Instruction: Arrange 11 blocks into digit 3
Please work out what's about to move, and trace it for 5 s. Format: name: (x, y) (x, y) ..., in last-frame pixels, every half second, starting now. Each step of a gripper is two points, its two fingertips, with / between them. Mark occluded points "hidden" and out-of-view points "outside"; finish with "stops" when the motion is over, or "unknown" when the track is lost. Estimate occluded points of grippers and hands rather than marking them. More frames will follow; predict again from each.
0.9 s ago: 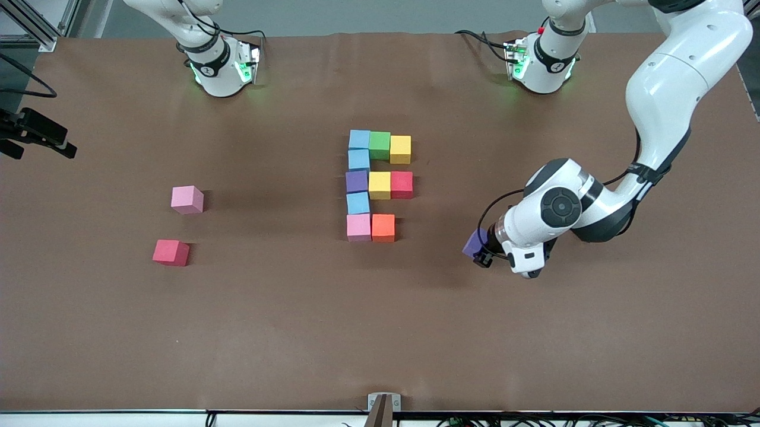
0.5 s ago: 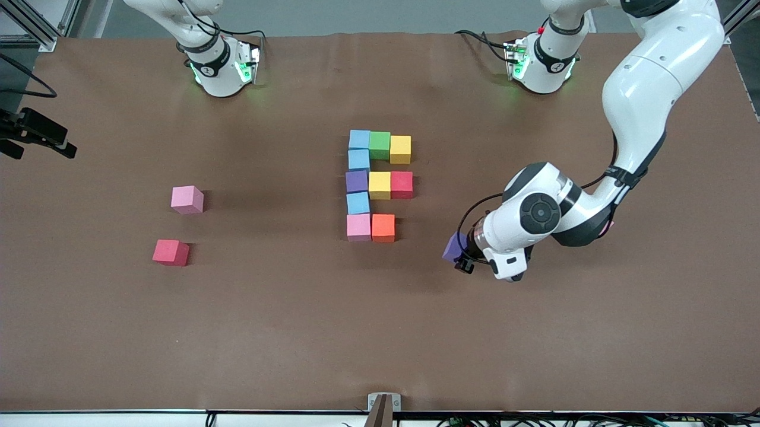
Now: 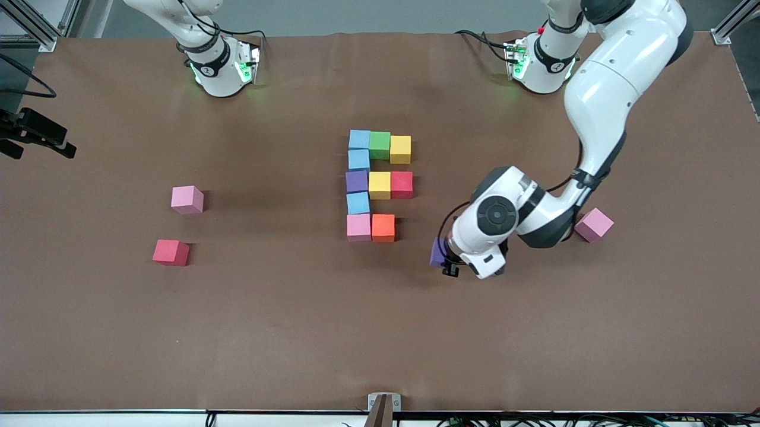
purple block: (442, 253) (432, 249) (417, 245) (411, 239) (408, 234) (406, 229) stops
robot's left gripper: (445, 265)/(448, 246) (436, 259)/(434, 240) (422, 253)/(418, 234) (416, 247)/(413, 229) (414, 243)/(411, 225) (411, 240)/(409, 222) (406, 238)/(405, 220) (406, 239)/(405, 219) (406, 247)/(405, 217) (423, 252)/(427, 220) (486, 278)/(502, 245)

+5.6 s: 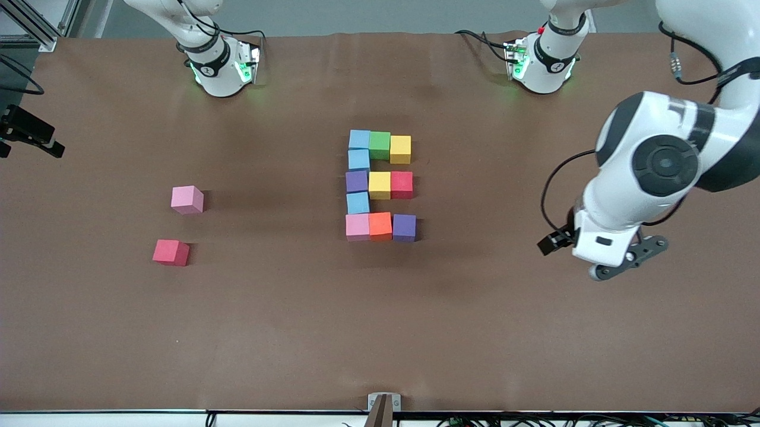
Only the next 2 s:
robot's left gripper: (547, 248)/(584, 229) (597, 226)/(645, 214) (629, 169)/(680, 164) (619, 138)/(668, 135) (625, 138)/(676, 136)

